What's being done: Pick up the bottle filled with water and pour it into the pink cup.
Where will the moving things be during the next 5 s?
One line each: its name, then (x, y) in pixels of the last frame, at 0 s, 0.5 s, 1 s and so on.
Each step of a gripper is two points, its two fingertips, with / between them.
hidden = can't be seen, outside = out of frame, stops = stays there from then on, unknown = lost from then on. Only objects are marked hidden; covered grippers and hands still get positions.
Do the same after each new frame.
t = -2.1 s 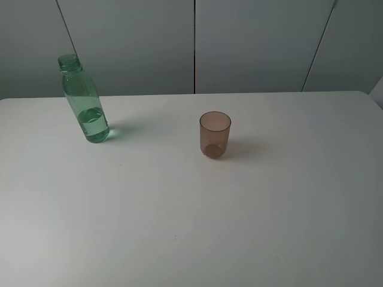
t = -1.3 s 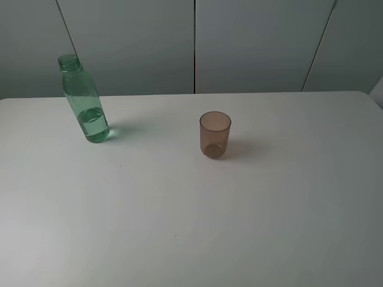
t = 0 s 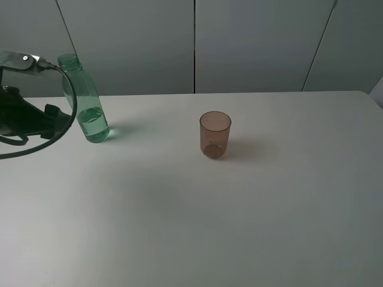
green transparent bottle: (84, 100) (84, 100) (84, 100) (84, 100) (84, 100) (84, 100) (84, 100) (90, 91) (102, 70) (116, 49) (155, 22)
black robot gripper: (71, 117)/(18, 96) (68, 127)/(18, 113) (71, 128)/(26, 118) (81, 125)/(40, 116) (91, 122)/(51, 113) (99, 120)/(61, 112) (106, 118)/(71, 111) (115, 109)/(81, 101) (124, 89)/(91, 80) (135, 69)/(102, 58) (169, 42)/(139, 20)

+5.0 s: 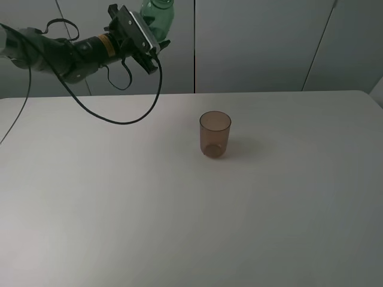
green transparent bottle: (155, 22) (184, 51) (196, 69) (199, 78) (201, 84) (202, 82) (203, 81) (204, 81) (205, 75) stops
black robot gripper: (169, 42)/(139, 20) (192, 69)/(173, 39) (194, 85)/(193, 54) (195, 88)/(201, 61) (195, 89)/(207, 66) (194, 85)/(209, 64) (193, 81)/(211, 62) (194, 80)/(213, 61) (194, 74)/(213, 55) (194, 68)/(215, 50) (194, 68)/(215, 52)

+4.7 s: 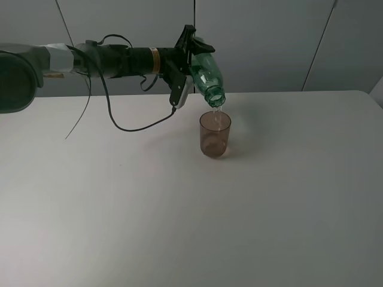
green transparent bottle: (206, 72) (206, 74) (208, 77) (210, 75) (211, 71) (210, 69) (210, 66) (212, 62) (215, 62) (217, 60) (196, 42)
black robot gripper: (194, 68)/(215, 50) (194, 69)/(216, 54) (196, 70)/(219, 56) (198, 67)/(222, 54) (199, 63)/(223, 50) (198, 60)/(224, 49) (198, 57)/(224, 46) (200, 52)/(226, 41) (202, 52)/(229, 41) (205, 61)/(224, 37) (203, 58)/(188, 43)

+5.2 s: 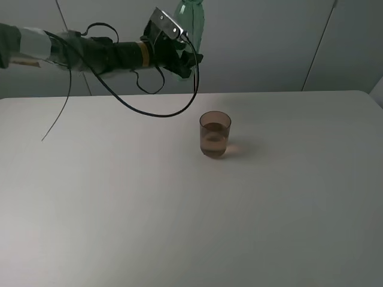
green transparent bottle: (188, 35) (137, 47) (103, 68) (86, 84) (82, 95) (83, 97) stops
black robot gripper: (202, 57)/(174, 45) (157, 66)/(125, 59) (126, 85)/(93, 82) (109, 99)/(76, 96) (104, 108)/(71, 105) (105, 109)/(72, 106) (109, 114)/(68, 108) (107, 121)/(66, 111) (95, 135)/(56, 118) outside outside

